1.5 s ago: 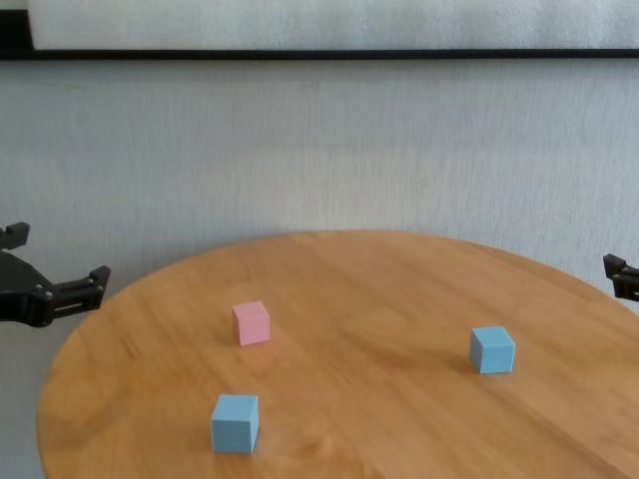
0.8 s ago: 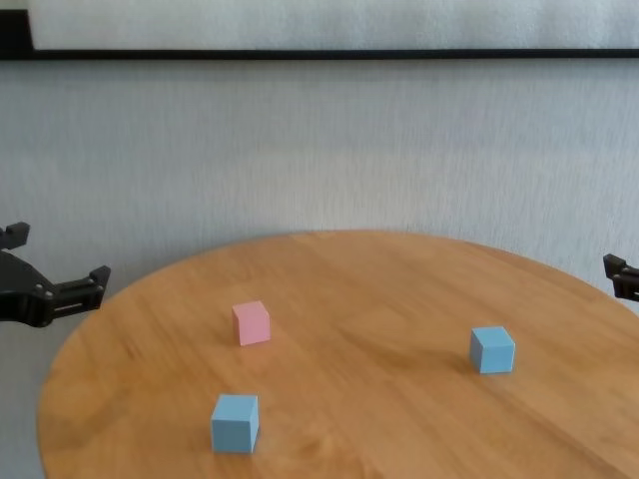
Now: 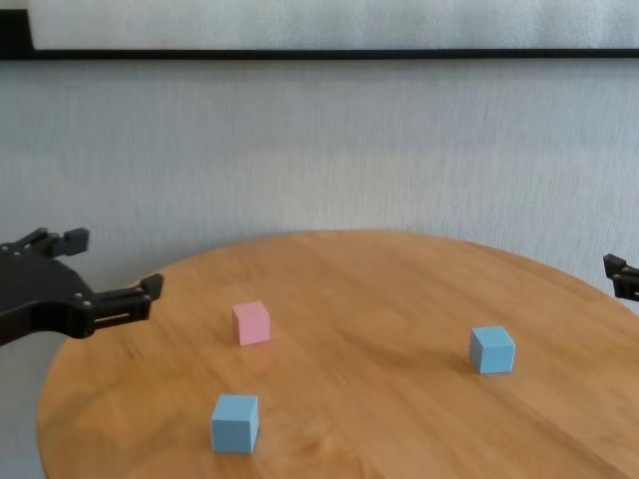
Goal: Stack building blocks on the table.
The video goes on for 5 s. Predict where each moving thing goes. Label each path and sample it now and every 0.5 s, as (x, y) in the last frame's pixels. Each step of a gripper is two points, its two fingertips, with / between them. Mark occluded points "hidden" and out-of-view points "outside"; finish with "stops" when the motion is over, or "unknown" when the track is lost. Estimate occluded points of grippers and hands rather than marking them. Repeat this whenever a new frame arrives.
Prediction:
light blue cube: (235, 423) (235, 423) (235, 423) (235, 423) (235, 423) (235, 423) (235, 423) (240, 422) (245, 435) stops
robot's left gripper: (93, 228)/(159, 272) (152, 258)/(211, 310) (188, 314)/(241, 372) (204, 341)/(256, 401) (200, 348)/(251, 406) (198, 353)/(249, 406) (218, 368)/(269, 421) (226, 386)/(276, 439) (225, 391)/(275, 442) (224, 394)/(274, 445) (225, 402)/(272, 449)

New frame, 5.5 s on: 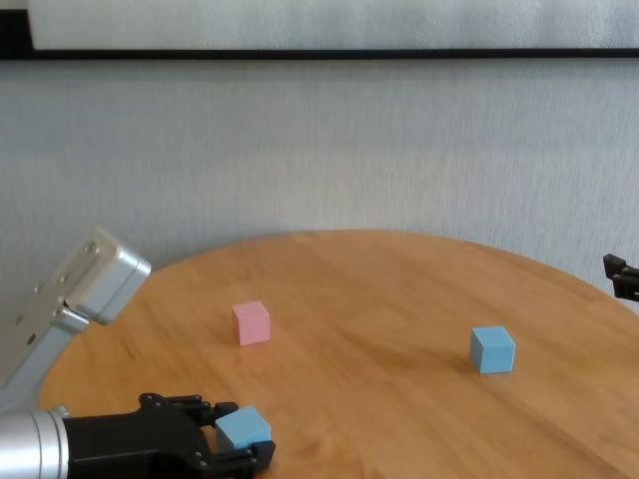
light blue cube: (244, 434) (234, 417) (288, 374) (349, 366) (366, 368) (379, 372) (376, 382) stops
robot's left gripper: (231, 406)/(264, 439) (241, 389)/(264, 411) (293, 351)/(314, 371) (345, 350)/(366, 371) (365, 350)/(386, 370) (372, 354)/(392, 374) (365, 347)/(392, 372) (294, 310)/(338, 346) (168, 297)/(223, 344) (132, 303)/(189, 353) (136, 303)/(193, 353)
robot's right gripper: (604, 262)/outside (604, 262)/outside (604, 262)/outside (604, 262)/outside (604, 262)/outside (604, 262)/outside (604, 262)/outside (604, 262)/outside (603, 262)/outside (563, 286)/(637, 252) (502, 333)/(576, 307)

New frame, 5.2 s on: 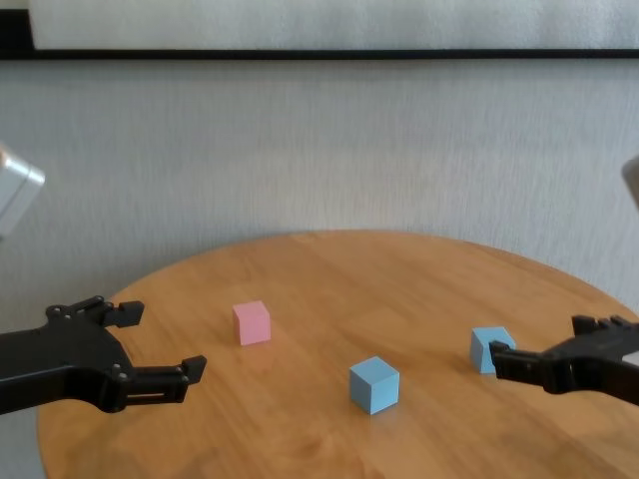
light blue cube: (492, 349) (492, 349) (492, 349) (492, 349) (492, 349) (492, 349) (493, 348) (485, 340) (440, 329) (385, 318) (379, 334)
robot's right gripper: (491, 346)/(566, 323) (473, 351)/(548, 331) (453, 341)/(527, 323) (445, 339)/(517, 323) (442, 341)/(513, 325) (449, 343)/(509, 330) (462, 342)/(498, 334) (454, 331)/(480, 325) (401, 309)/(428, 302) (361, 315)/(388, 307) (350, 336)/(377, 327)

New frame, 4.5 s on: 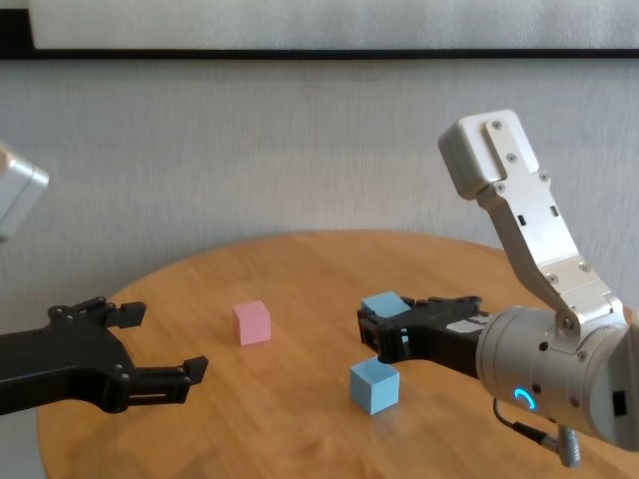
light blue cube: (385, 318) (379, 334) (375, 348) stops
robot's right gripper: (361, 315)/(388, 307) (350, 336)/(377, 327) (348, 346)/(375, 336) (349, 348)/(376, 337) (346, 348)/(372, 338) (342, 348)/(368, 337) (342, 346)/(368, 335) (341, 344)/(373, 332) (334, 337)/(388, 317) (377, 285)/(449, 264) (453, 250)/(525, 230)

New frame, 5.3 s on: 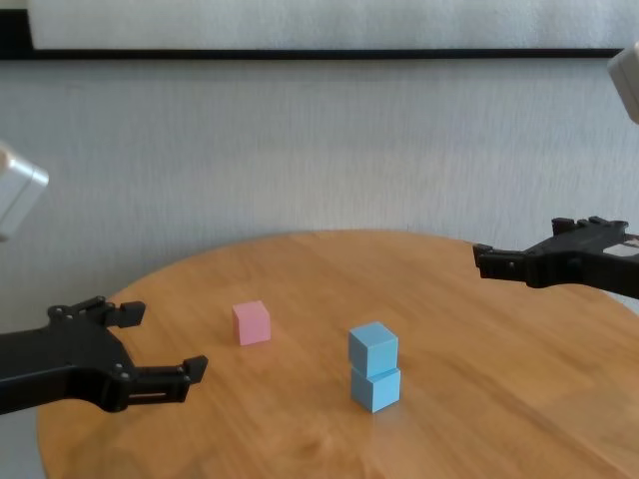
robot's left gripper: (144, 305)/(202, 353) (176, 309)/(234, 351) (181, 297)/(237, 332) (182, 284)/(237, 316) (200, 287)/(255, 317) (205, 296)/(261, 325) (209, 301)/(264, 329) (213, 298)/(268, 326) (215, 300)/(270, 327) (219, 300)/(273, 326) (223, 300)/(277, 326)

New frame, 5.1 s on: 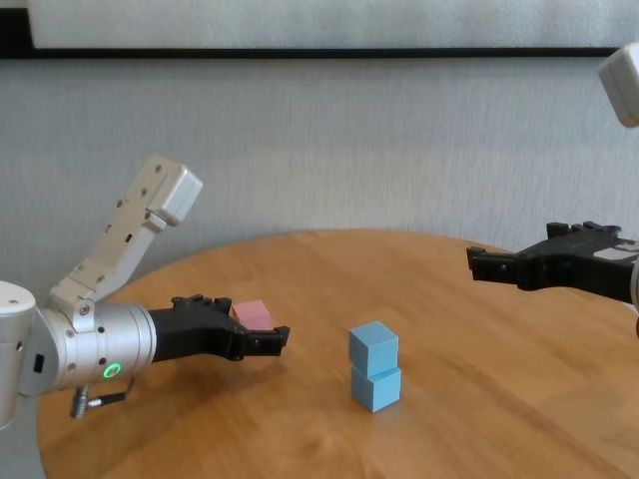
pink cube: (252, 323) (252, 323) (252, 323) (252, 323) (252, 323) (251, 320) (251, 314) (254, 296) (258, 276) (268, 259) (303, 259)
robot's left gripper: (224, 300)/(277, 326) (224, 301)/(277, 327) (222, 302)/(275, 328) (222, 302)/(274, 326) (227, 304)/(269, 323) (230, 304)/(257, 317) (224, 301)/(246, 311) (209, 286)/(230, 296) (204, 255)/(226, 268) (239, 244)/(261, 261) (279, 248)/(301, 266)

